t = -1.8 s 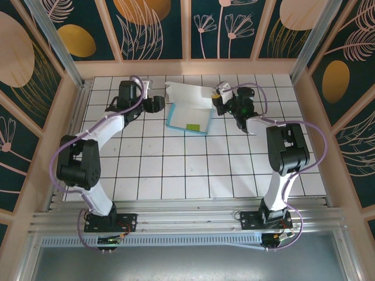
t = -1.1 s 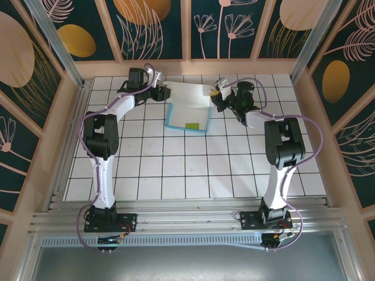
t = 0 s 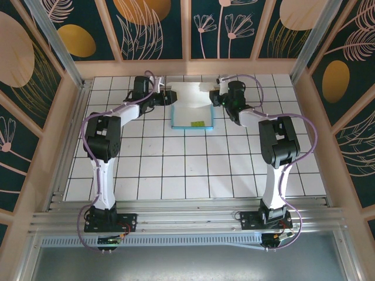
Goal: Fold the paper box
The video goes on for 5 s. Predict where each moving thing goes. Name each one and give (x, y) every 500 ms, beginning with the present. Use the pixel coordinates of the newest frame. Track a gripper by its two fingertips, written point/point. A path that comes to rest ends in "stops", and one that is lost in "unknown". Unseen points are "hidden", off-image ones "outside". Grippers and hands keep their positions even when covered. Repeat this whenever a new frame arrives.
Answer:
blue paper box: (192, 107) (193, 108) (192, 109) (193, 110) (193, 112) (194, 114) (197, 116) stops
robot's left gripper: (172, 96)/(178, 96) (172, 100)/(178, 100) (172, 100)/(178, 99) (172, 103)/(178, 102) (172, 103)/(178, 102) (173, 107)/(179, 106) (176, 113)/(182, 113) stops
robot's right gripper: (211, 92)/(213, 91) (209, 95)/(213, 95) (209, 95)/(213, 96) (209, 97)/(213, 97) (209, 98)/(213, 99) (209, 102)/(213, 103) (207, 111)/(211, 111) (208, 110)/(213, 111) (217, 107)/(223, 108) (214, 76)/(220, 77) (191, 87)/(196, 87)

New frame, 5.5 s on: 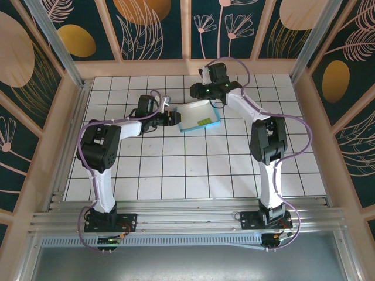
robot's left gripper: (176, 117)/(182, 117) (174, 121)/(180, 122) (169, 114)/(175, 113) (170, 114)/(175, 111) (178, 112)/(182, 109) (181, 120)/(186, 116) (181, 122)/(186, 118) (176, 128)/(181, 123) (181, 126)/(184, 123) (180, 128)/(183, 125) (172, 123)/(177, 120)
robot's right gripper: (191, 92)/(196, 92) (192, 94)/(196, 94) (194, 103)/(198, 104) (196, 110)/(201, 110) (216, 90)/(223, 92) (212, 109)/(217, 110) stops

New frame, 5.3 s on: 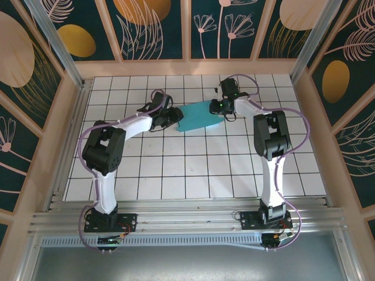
blue paper box: (197, 116) (197, 116) (196, 117) (196, 117) (196, 117) (196, 116) (210, 107) (219, 101) (217, 101) stops
robot's left gripper: (175, 120)/(180, 116) (176, 123)/(180, 121) (174, 122)/(178, 120) (174, 122)/(179, 120) (171, 114)/(178, 111) (163, 114)/(172, 109) (174, 116)/(181, 111) (179, 105)/(186, 100) (209, 78)/(223, 79) (197, 113)/(210, 126) (204, 101)/(214, 117)
robot's right gripper: (212, 111)/(215, 111) (210, 111)/(215, 112) (215, 111)/(220, 112) (216, 119)/(218, 119) (213, 106)/(219, 107) (213, 109)/(216, 110) (224, 112)/(226, 112) (225, 111)/(227, 113) (224, 111)/(226, 112) (222, 111)/(224, 113) (221, 112)/(223, 113)

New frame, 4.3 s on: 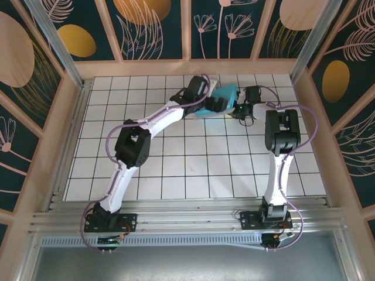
blue paper box: (217, 101) (217, 99) (214, 99) (212, 101) (211, 105) (209, 109) (209, 109) (211, 109) (215, 107) stops
robot's left gripper: (209, 96)/(225, 102) (204, 103)/(215, 119) (203, 96)/(214, 110) (207, 97)/(212, 103) (206, 99)/(209, 106) (193, 118)/(198, 128) (180, 104)/(192, 102) (188, 110)/(197, 104) (190, 108)/(200, 101) (196, 110)/(203, 100) (205, 107)/(210, 99)
robot's right gripper: (223, 111)/(226, 112) (221, 112)/(223, 113) (221, 112)/(223, 113) (221, 111)/(224, 112) (235, 102)/(239, 104) (226, 101)/(235, 103) (219, 104)/(225, 106) (224, 106)/(226, 107) (228, 106)/(230, 107) stops

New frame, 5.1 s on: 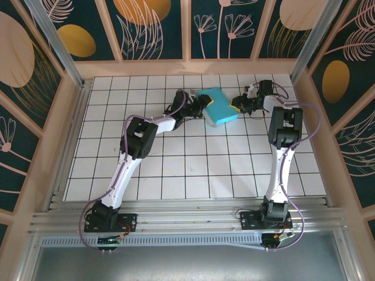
blue paper box: (216, 107) (217, 105) (201, 117) (184, 129) (186, 133) (189, 136) stops
robot's left gripper: (209, 108)/(212, 101) (209, 107)/(212, 104) (186, 87)/(191, 88) (182, 124)/(185, 130) (189, 137)/(191, 144) (191, 129)/(194, 144) (194, 118)/(202, 137) (148, 121)/(164, 126) (150, 137)/(166, 141) (152, 134)/(165, 138) (154, 133)/(167, 137)
robot's right gripper: (230, 105)/(232, 107) (231, 104)/(235, 109) (243, 87)/(251, 93) (238, 92)/(248, 97) (239, 91)/(249, 96) (238, 91)/(248, 96) (236, 92)/(246, 96) (214, 119)/(221, 114) (211, 124)/(216, 121) stops

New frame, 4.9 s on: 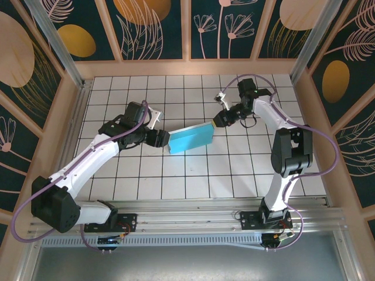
blue paper box: (190, 138) (190, 136) (187, 135) (187, 136) (187, 136) (187, 136) (187, 135) (185, 132) stops
robot's left gripper: (154, 133)/(167, 137) (155, 133)/(168, 137) (152, 127)/(165, 131) (153, 112)/(162, 118) (160, 120)/(165, 123) (161, 120)/(164, 122) (162, 119)/(163, 120) (159, 109)/(160, 109) (159, 117)/(160, 117) (161, 118)/(162, 118) (161, 120)/(162, 120)
robot's right gripper: (212, 124)/(215, 122) (213, 123)/(214, 123) (212, 124)/(213, 123) (212, 125)/(212, 124) (212, 125)/(212, 124) (212, 125)/(212, 125) (212, 125)/(212, 125) (210, 118)/(210, 118) stops

